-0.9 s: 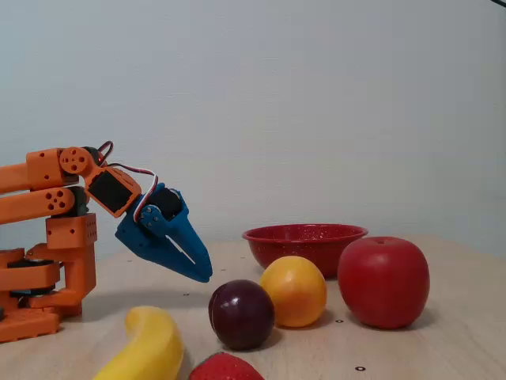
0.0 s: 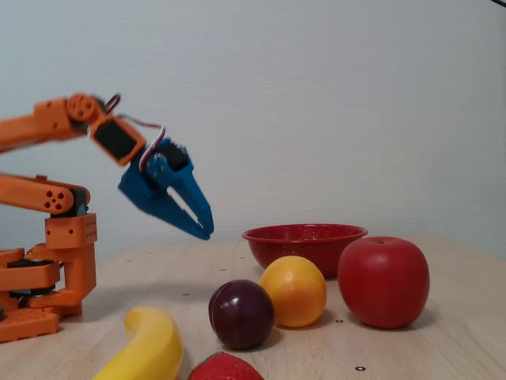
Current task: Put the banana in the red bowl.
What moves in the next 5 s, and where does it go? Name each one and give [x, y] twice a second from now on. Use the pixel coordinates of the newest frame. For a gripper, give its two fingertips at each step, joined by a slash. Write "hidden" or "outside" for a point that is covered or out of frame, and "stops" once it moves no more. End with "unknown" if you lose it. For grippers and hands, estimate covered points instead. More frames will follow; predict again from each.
yellow banana: [147, 355] [147, 355] [147, 355] [147, 355] [147, 355] [119, 354] [93, 343] [180, 226] [250, 155] [273, 171] [274, 200]
blue robot gripper: [208, 239]/[212, 231] [187, 240]/[193, 233] [147, 253]/[156, 246] [78, 302]/[128, 303] [80, 344]/[186, 332] [90, 367]/[166, 374] [80, 348]/[147, 363] [176, 248]/[235, 246] [250, 183]/[296, 171] [273, 190]/[303, 178] [275, 215]/[302, 206]

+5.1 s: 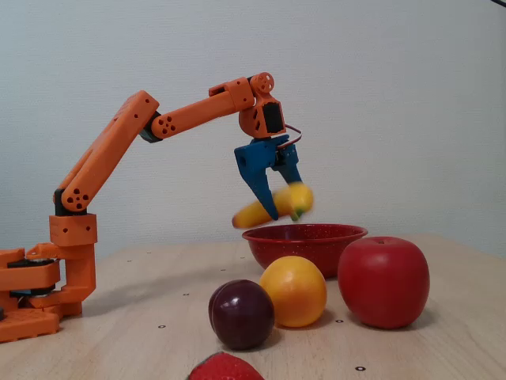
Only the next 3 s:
yellow banana: [275, 205] [291, 225] [293, 227] [293, 228] [289, 226] [291, 228] [297, 229]
blue robot gripper: [276, 219]/[303, 211] [278, 216]/[297, 210] [254, 189]/[266, 182] [227, 178]/[233, 171] [187, 231]/[193, 224] [201, 259]/[205, 252] [208, 277]/[212, 270]

